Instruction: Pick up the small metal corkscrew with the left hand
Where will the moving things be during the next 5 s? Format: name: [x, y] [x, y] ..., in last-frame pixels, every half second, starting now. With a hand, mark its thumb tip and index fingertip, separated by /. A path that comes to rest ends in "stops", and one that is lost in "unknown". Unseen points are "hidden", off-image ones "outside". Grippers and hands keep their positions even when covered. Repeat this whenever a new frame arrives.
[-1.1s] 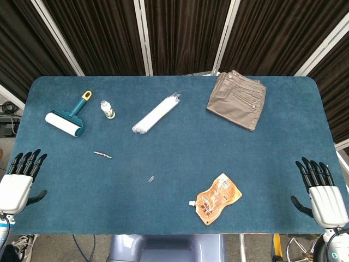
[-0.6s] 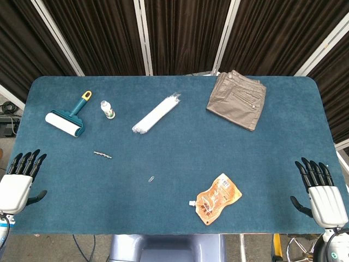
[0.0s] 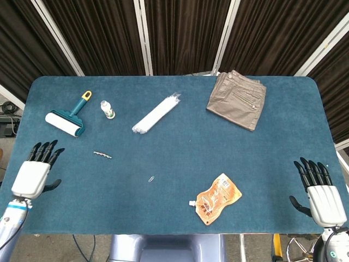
small metal corkscrew: [103, 155] [103, 155] [103, 155] [103, 155] [103, 155] [103, 155] [103, 155] hidden [103, 153] [107, 153] [120, 157]
left robot hand: [61, 180]/[64, 148] [84, 164]/[87, 150] [97, 158]/[98, 152] [105, 157]/[106, 153] [108, 157]/[109, 154] [110, 158]/[110, 154] [111, 158]/[112, 155] [112, 157]/[113, 155] [111, 156]/[111, 153] [112, 155]/[113, 153] [123, 159]/[124, 156]

